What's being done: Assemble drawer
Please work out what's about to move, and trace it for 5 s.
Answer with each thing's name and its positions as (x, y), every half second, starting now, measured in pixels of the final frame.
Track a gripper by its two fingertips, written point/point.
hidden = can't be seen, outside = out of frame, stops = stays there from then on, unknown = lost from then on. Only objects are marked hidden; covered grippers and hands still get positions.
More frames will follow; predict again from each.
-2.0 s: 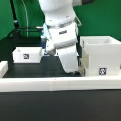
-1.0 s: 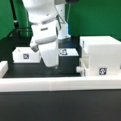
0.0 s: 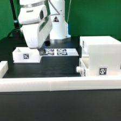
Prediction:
gripper: (43, 54)/(47, 47) (40, 55)/(49, 47) (32, 47)/(47, 43) (31, 47)/(48, 45) (31, 49)/(47, 48) (31, 49)/(48, 48) (32, 55)/(48, 54) (33, 57)/(49, 56) (38, 57)/(44, 56) (40, 57)/(41, 57) (42, 55)/(43, 55)

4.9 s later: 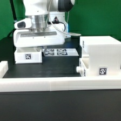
white drawer with knob: (29, 55) (33, 49) (33, 51) (37, 52) (43, 54) (49, 55) (54, 55) (58, 55) (66, 56) (68, 57) (70, 57)
gripper: (41, 56)/(42, 56) (45, 49)/(46, 49) (44, 50)/(45, 50) (44, 50)/(45, 50) (45, 53)/(45, 52) (46, 54)/(46, 54) (56, 53)/(56, 52) (57, 53)/(57, 53) (65, 54)/(64, 54) (66, 55)/(66, 54) (69, 56)/(69, 55)

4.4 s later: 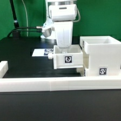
white drawer with knob: (68, 57) (70, 57) (72, 58) (73, 58) (75, 58) (77, 58) (77, 58) (76, 58) (76, 58) (76, 58) (86, 57)
gripper: (65, 55)/(65, 54) (68, 55)/(68, 55) (69, 56)/(69, 55) (70, 56)/(70, 55) (71, 56)/(70, 55) (72, 56)/(72, 55) (72, 54)/(71, 52) (63, 48)/(62, 42) (55, 48)/(54, 41) (52, 58)/(52, 50) (64, 58)/(65, 50)

